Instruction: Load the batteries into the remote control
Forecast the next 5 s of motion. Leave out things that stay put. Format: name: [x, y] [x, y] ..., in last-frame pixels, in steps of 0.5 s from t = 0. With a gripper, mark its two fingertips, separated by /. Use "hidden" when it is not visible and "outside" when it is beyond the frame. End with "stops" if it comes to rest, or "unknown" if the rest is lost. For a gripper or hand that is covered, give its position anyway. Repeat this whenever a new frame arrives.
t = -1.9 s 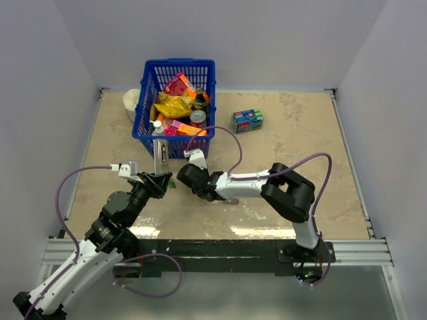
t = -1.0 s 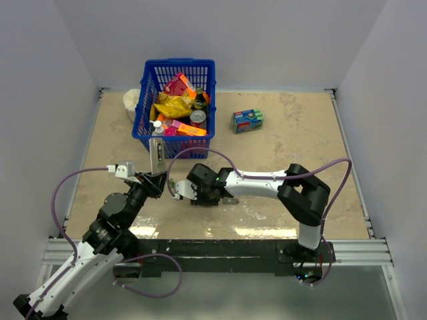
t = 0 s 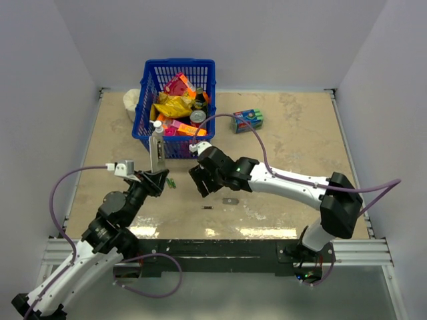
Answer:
grey remote control: [157, 154] [156, 153] [156, 154] [155, 154] [153, 153] [152, 153] [151, 153] [150, 153] stops
small black battery: [207, 207] [207, 214] hidden hidden hidden hidden [236, 185] [236, 190] stops
robot's left gripper: [162, 168]/[167, 169] [161, 167]/[166, 168] [161, 168]/[166, 169] [161, 168]/[166, 169] [158, 167]/[163, 168] [157, 167]/[162, 168] [157, 167]/[162, 168] [156, 167]/[161, 168] stops
robot's right gripper: [199, 190]/[213, 180] [202, 219]/[212, 209] [209, 223]/[211, 214] [204, 218]/[206, 213] [200, 217]/[203, 210] [202, 208]/[202, 208] [238, 179]/[238, 179] [240, 187]/[240, 187] [235, 186]/[239, 190] [227, 166]/[243, 169] [236, 183]/[241, 169]

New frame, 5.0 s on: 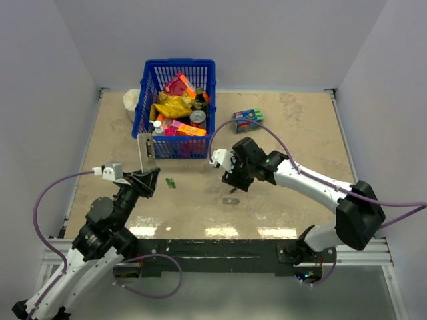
grey remote control: [147, 152] [147, 152] [147, 152] [149, 152] [161, 155] [173, 156] [181, 156] [186, 157] [190, 159] [192, 160] [194, 161]
small black battery: [234, 190] [234, 190] [233, 190] [231, 189] [225, 183] [212, 172] [201, 163] [195, 160] stops
robot's left gripper: [153, 166]/[158, 167] [154, 166]/[159, 167] [154, 166]/[159, 167] [155, 167]/[160, 167] [166, 168]/[171, 169] [178, 170]/[182, 172] [183, 170]/[187, 173] [188, 171]/[192, 174] [191, 172]/[195, 175] [196, 175]/[199, 178] [196, 175]/[200, 178]
robot's right gripper: [236, 184]/[241, 170] [235, 189]/[235, 179] [235, 191]/[234, 184] [235, 188]/[235, 187] [230, 187]/[230, 187] [218, 173]/[218, 173] [203, 170]/[203, 170] [198, 166]/[198, 166] stops

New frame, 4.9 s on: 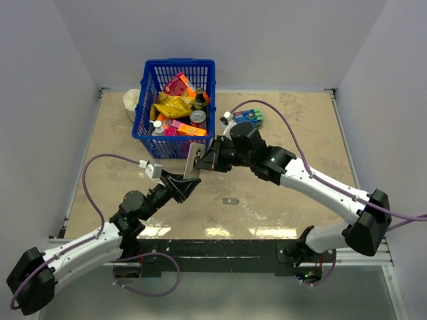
robot's right gripper: [197, 165]/[197, 166] [195, 162]/[195, 162] [194, 161]/[196, 161] [192, 159]/[197, 160] [191, 155]/[199, 156] [192, 154]/[202, 151] [206, 158]/[208, 152] [199, 160]/[200, 157] [195, 160]/[195, 158] [197, 161]/[198, 156] [196, 163]/[197, 148]

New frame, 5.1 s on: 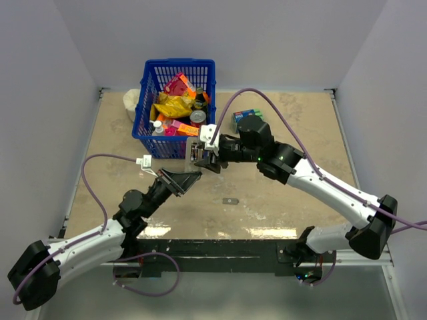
robot's left gripper: [199, 171]/[200, 171] [200, 171]/[201, 171] [200, 172]/[201, 172] [200, 174]/[201, 174] [201, 175]/[202, 175] [204, 179]/[205, 180] [202, 178]/[203, 179] [199, 173]/[199, 174] [201, 174]/[202, 175] stops
robot's right gripper: [195, 163]/[197, 147] [190, 163]/[192, 149] [190, 161]/[191, 152] [192, 161]/[193, 154] [191, 161]/[191, 161] [191, 160]/[191, 160] [188, 156]/[188, 155] [197, 147]/[202, 125] [196, 158]/[204, 145] [194, 165]/[203, 155] [196, 159]/[199, 156]

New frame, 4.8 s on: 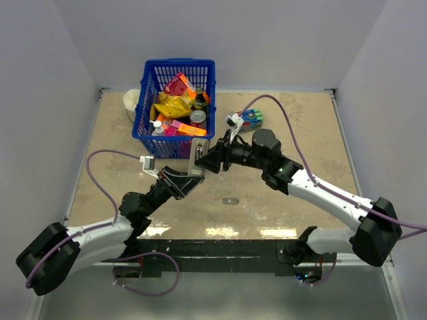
grey remote control: [198, 157] [195, 156] [192, 156] [193, 160] [194, 165] [193, 167] [183, 166] [180, 169] [181, 171] [184, 176] [203, 192]
small black battery: [199, 153] [196, 152] [193, 152] [193, 156] [193, 161] [192, 163] [183, 162] [180, 165] [181, 168] [185, 172] [205, 188]
grey battery cover: [230, 201] [230, 201] [230, 201] [230, 201] [230, 201] [230, 201] [230, 201] [230, 201] [230, 201] [230, 203] [234, 183]
robot's left gripper: [203, 174]/[204, 176] [204, 172]/[204, 174] [202, 171]/[202, 174] [198, 165]/[200, 174] [202, 170]/[204, 178] [201, 176]/[202, 180] [189, 174]/[192, 176] [186, 178]/[189, 180] [187, 180]/[190, 182] [189, 186]/[192, 187] [203, 202]/[205, 204]
robot's right gripper: [195, 162]/[201, 156] [194, 157]/[196, 154] [193, 156]/[195, 154] [196, 159]/[198, 156] [194, 164]/[196, 161] [193, 167]/[195, 161] [209, 165]/[223, 149] [231, 192]/[243, 186] [236, 200]/[241, 198] [238, 201]/[238, 201] [240, 182]/[240, 182]

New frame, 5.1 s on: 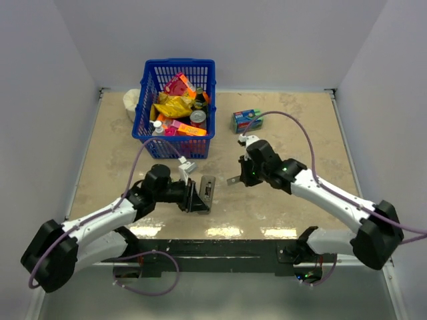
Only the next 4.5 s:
grey remote control: [206, 195] [225, 207] [231, 205] stops
small black battery: [208, 191] [229, 202] [233, 200] stops
grey battery cover: [234, 180] [256, 161] [257, 159] [248, 159] [237, 156] [232, 151] [232, 146] [232, 147] [231, 147] [224, 152]
robot's left gripper: [206, 206]/[208, 207] [223, 218]/[225, 220] [222, 214]/[229, 218] [209, 187]/[220, 194] [226, 151]/[228, 156] [229, 151]/[229, 152] [230, 154]/[230, 154] [231, 156]/[230, 156] [231, 157]/[230, 157] [221, 154]/[223, 157]
robot's right gripper: [242, 178]/[242, 178] [264, 160]/[264, 160] [265, 159]/[265, 159] [258, 155]/[258, 155] [240, 151]/[240, 151] [238, 141]/[238, 140] [236, 140]/[236, 140] [235, 142]/[235, 141] [233, 146]/[237, 140] [233, 150]/[245, 132]

